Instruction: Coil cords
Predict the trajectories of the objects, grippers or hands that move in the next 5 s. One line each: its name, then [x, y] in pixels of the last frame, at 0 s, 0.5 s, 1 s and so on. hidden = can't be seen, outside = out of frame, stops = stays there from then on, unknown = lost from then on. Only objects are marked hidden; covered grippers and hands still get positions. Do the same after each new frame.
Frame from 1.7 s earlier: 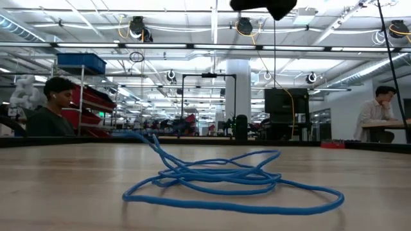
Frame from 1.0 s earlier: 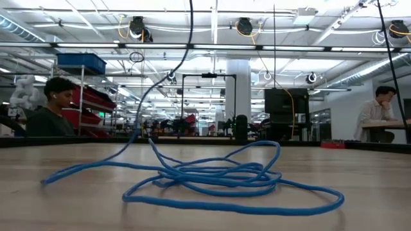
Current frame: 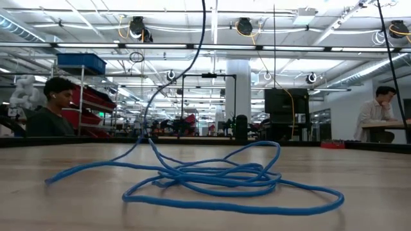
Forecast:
blue cord: [205, 171] [206, 171] [208, 168] [208, 163] [206, 164] [209, 167] stops

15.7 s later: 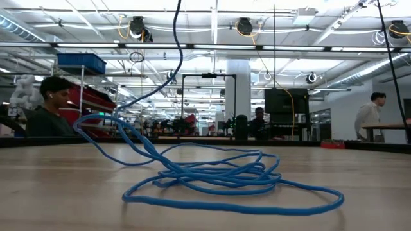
blue cord: [200, 163] [200, 163] [203, 162] [206, 162] [209, 163] [208, 163] [203, 163] [198, 162] stops

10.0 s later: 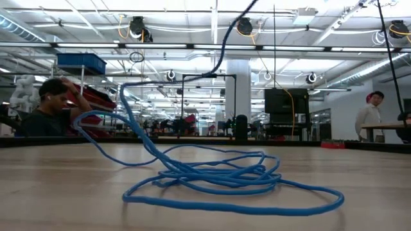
blue cord: [202, 160] [202, 162] [203, 163] [207, 162] [212, 161] [211, 161] [209, 160] [207, 160] [204, 161] [209, 161] [214, 160]

